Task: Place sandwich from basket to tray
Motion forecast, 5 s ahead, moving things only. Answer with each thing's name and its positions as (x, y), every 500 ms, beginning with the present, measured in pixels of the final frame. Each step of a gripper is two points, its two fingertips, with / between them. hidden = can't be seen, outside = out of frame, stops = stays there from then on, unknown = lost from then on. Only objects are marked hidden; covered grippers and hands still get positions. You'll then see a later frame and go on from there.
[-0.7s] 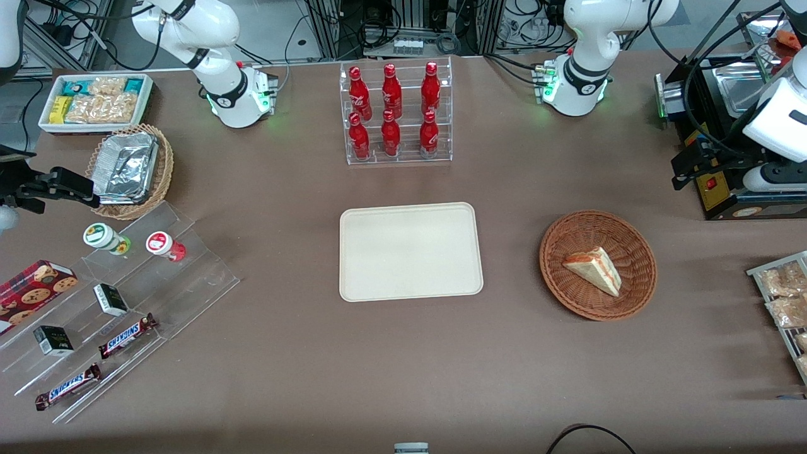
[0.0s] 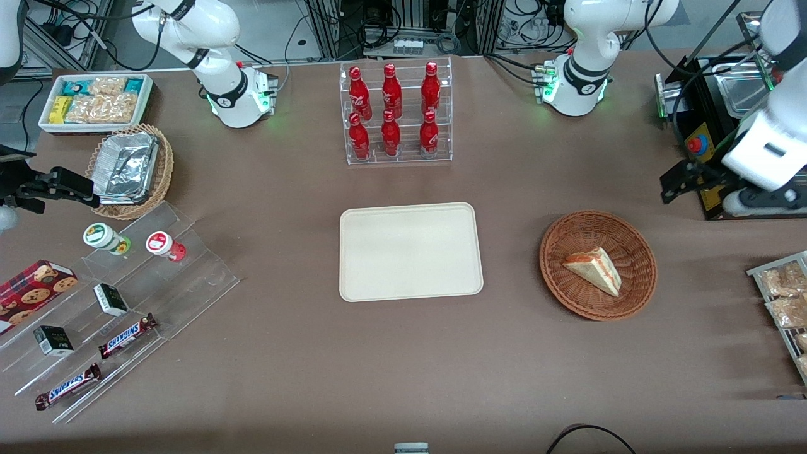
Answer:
triangular sandwich: (595, 269) (595, 269) (595, 269) (595, 270) (595, 271) (595, 272) (595, 275) (582, 266) (534, 258) (471, 253) (437, 251)
gripper: (665, 200)/(717, 198) (636, 232)/(678, 224) (612, 256)/(644, 241) (590, 264)/(617, 246) (584, 268)/(610, 250) (590, 270)/(608, 257) (599, 271)/(604, 266) (595, 260)/(599, 257) (535, 249)/(540, 248) (463, 234)/(468, 234) (422, 235)/(427, 235)

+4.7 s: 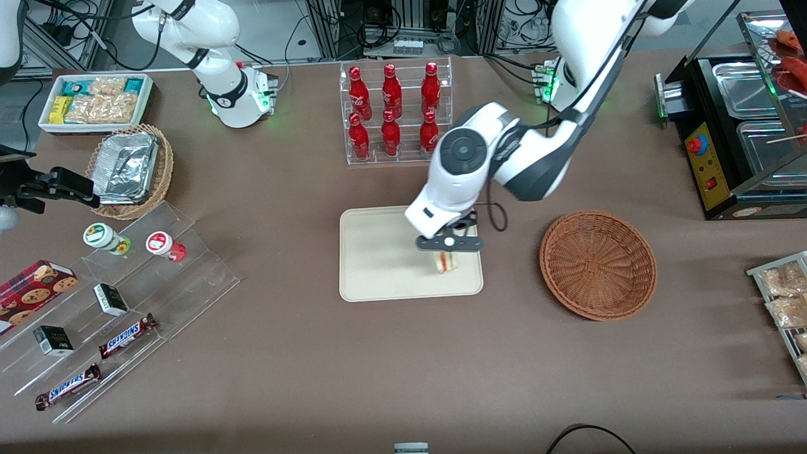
triangular sandwich: (444, 250) (430, 253) (416, 256) (406, 259) stops
gripper: (439, 231)/(444, 231) (413, 238)/(418, 239) (405, 245)/(410, 245) (397, 246)/(414, 249) (402, 244)/(439, 247) (481, 243)/(525, 236) (543, 226)/(590, 219) (590, 198)/(642, 196) (645, 187)/(699, 189) (675, 183)/(730, 184) (685, 181)/(741, 181)

